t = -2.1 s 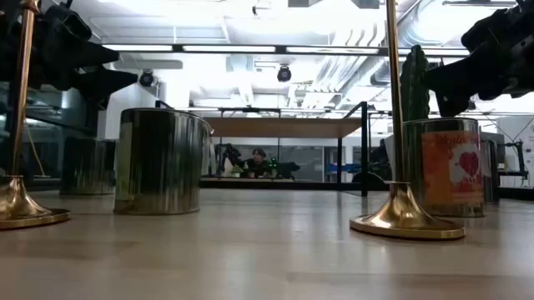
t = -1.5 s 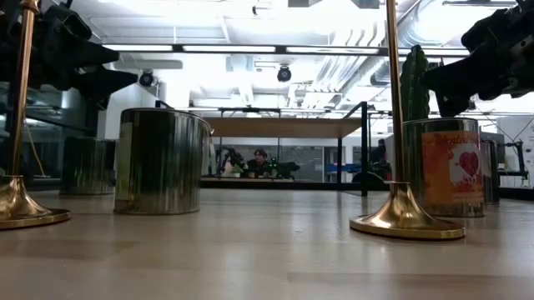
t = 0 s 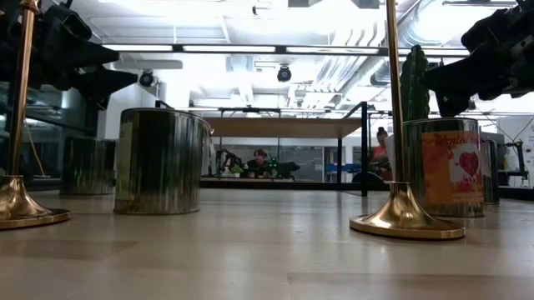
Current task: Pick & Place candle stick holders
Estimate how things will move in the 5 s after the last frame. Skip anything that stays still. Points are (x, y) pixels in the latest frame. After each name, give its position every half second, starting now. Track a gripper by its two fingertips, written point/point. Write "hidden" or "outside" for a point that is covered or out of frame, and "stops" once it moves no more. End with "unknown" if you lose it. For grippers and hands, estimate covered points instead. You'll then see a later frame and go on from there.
robot's right gripper: (423, 81)/(421, 83) (423, 81)/(421, 83) (423, 81)/(421, 83) (423, 81)/(421, 83) (423, 80)/(420, 83) (420, 80)/(418, 85) (416, 94)/(418, 98) (451, 108)/(455, 110) (465, 122)/(487, 125) (489, 136)/(515, 136) (482, 142)/(506, 142)

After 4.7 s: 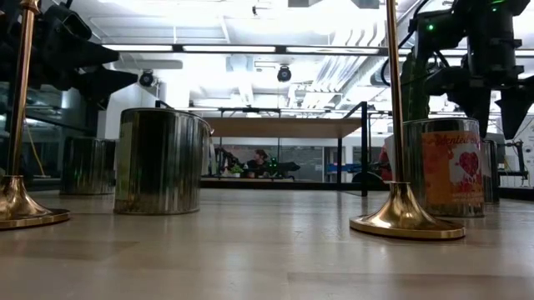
silver candle tin: (471, 171) (471, 171) (471, 171) (466, 171) (461, 171) (458, 171) hidden hidden hidden hidden hidden
robot's right gripper: (487, 138)/(511, 138) (481, 146)/(505, 144) (477, 151)/(500, 149) (480, 151)/(488, 151) (478, 152)/(478, 152) (471, 145)/(471, 145) (465, 143)/(465, 143) (456, 135)/(456, 135) (438, 116)/(438, 116) (442, 115)/(442, 115) (437, 113)/(456, 117)

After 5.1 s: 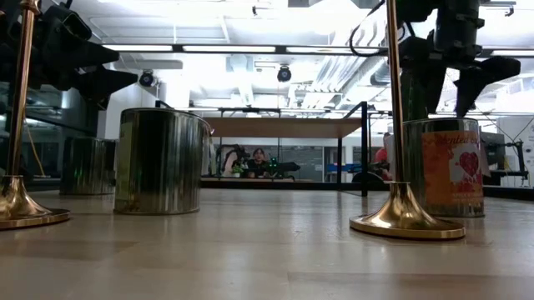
robot's right gripper: (434, 114)/(460, 118) (420, 114)/(467, 121) (410, 126)/(457, 131) (412, 142)/(459, 141) (412, 151)/(459, 148) (412, 170)/(459, 169) (413, 170)/(456, 170) (416, 170)/(458, 170) (415, 167)/(458, 169) (411, 152)/(454, 157) (401, 109)/(438, 117)

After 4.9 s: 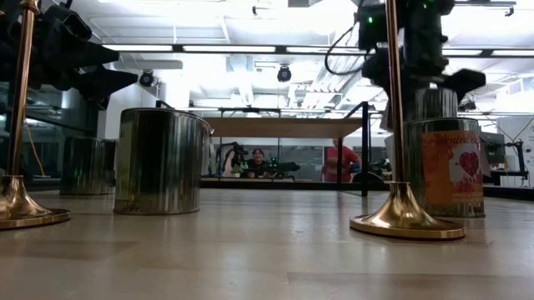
silver candle tin: (429, 120) (400, 70) (360, 71) (320, 72) (324, 93) (328, 102) stops
robot's right gripper: (404, 120)/(442, 127) (377, 66)/(410, 81) (330, 47)/(358, 64) (305, 65)/(331, 78) (311, 92)/(337, 99) (314, 101)/(341, 106) (314, 103)/(341, 108) (314, 103)/(342, 108) (314, 103)/(342, 108) (317, 91)/(345, 97) (330, 62)/(358, 71)

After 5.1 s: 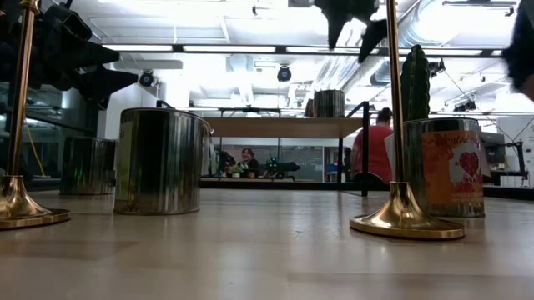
candle tin with orange label: (443, 167) (443, 167) (443, 167) (443, 167) (443, 167) (441, 167) (441, 167) (444, 167) (443, 160) (432, 118) (374, 54)
robot's right gripper: (334, 51)/(360, 63) (399, 26)/(403, 49) (477, 39)/(435, 67) (458, 87)/(409, 104) (456, 110)/(404, 122) (468, 124)/(410, 135) (467, 146)/(409, 151) (469, 159)/(413, 163) (466, 155)/(418, 161) (449, 101)/(417, 119) (375, 39)/(370, 63)

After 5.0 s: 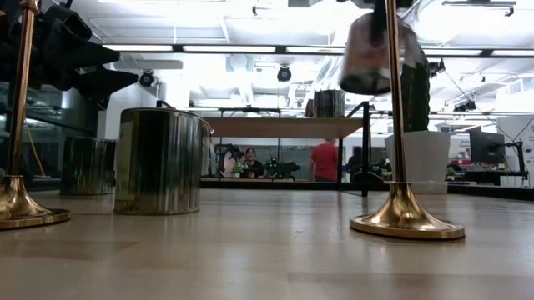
candle tin with orange label: (374, 54) (335, 60) (329, 76) (332, 84) (336, 92) (336, 95) (337, 97) stops
robot's right gripper: (375, 39)/(370, 63) (326, 49)/(348, 65) (316, 69)/(345, 78) (319, 85)/(349, 90) (322, 91)/(352, 94) (324, 94)/(353, 97) (323, 94)/(353, 98) (325, 90)/(356, 94) (327, 85)/(358, 89) (326, 82)/(356, 86) (329, 56)/(360, 66)

